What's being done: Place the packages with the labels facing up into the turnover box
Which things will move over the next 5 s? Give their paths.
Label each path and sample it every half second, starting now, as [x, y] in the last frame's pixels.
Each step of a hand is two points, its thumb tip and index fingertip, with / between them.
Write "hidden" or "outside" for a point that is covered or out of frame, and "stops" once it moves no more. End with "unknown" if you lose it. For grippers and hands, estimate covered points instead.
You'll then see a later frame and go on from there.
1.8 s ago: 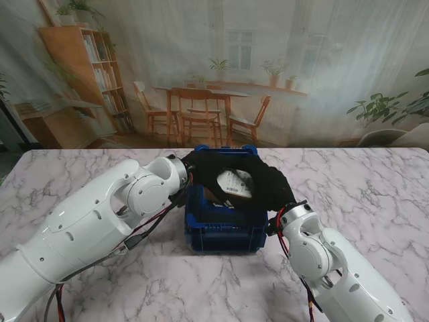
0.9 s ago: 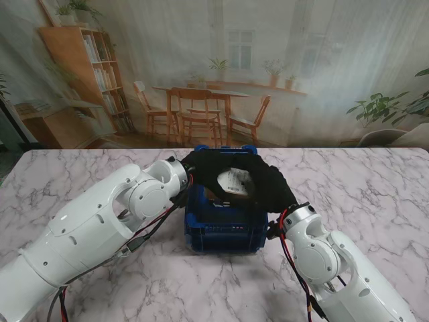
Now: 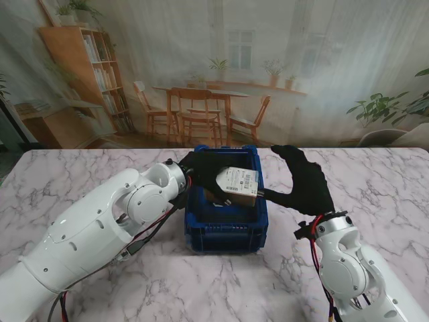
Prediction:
cardboard package with white label: [232, 186] [232, 190] [230, 194] [229, 200] [229, 202] [226, 214] [225, 219] stops
left robot hand: [230, 203]/[241, 167] [230, 208]/[240, 170] [229, 212]/[237, 174] [227, 217]/[232, 178] [228, 217]/[232, 179] [230, 217]/[239, 175] [228, 202]/[231, 167] [201, 182]/[200, 155] [166, 163]/[163, 142] [160, 171]/[157, 156] [159, 178]/[156, 166]
right robot hand: [258, 193]/[271, 148] [276, 191]/[296, 152] [281, 193]/[302, 156] [282, 193]/[304, 158] [282, 194]/[305, 159] [282, 194]/[306, 159] [282, 193]/[305, 159] [279, 191]/[299, 156] [276, 187]/[292, 152] [263, 186]/[275, 153] [247, 184]/[253, 153]

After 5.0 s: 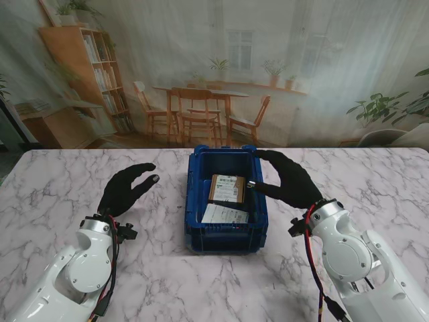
right robot hand: [247, 184]/[253, 153] [214, 178]/[219, 153] [206, 188]/[213, 171] [201, 194]/[211, 179] [200, 195]/[210, 182] [200, 196]/[209, 186] [196, 199]/[206, 191] [196, 203]/[206, 197] [197, 204]/[207, 198] stops

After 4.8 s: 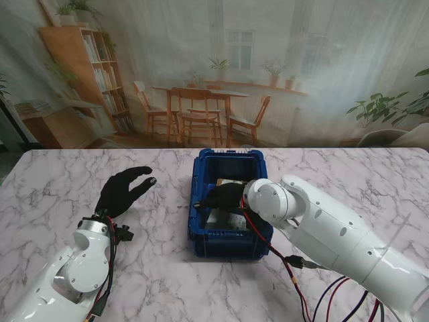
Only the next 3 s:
left robot hand: [156, 180]/[152, 170] [157, 180]/[153, 170] [157, 180]/[153, 170] [157, 180]/[153, 170] [157, 180]/[153, 170] [161, 181]/[159, 172] [167, 183]/[165, 175]
right robot hand: [194, 205]/[207, 200] [194, 206]/[208, 201] [194, 206]/[206, 199] [201, 182]/[206, 170] [222, 176]/[229, 149] [259, 181]/[260, 160] [274, 184]/[273, 167]

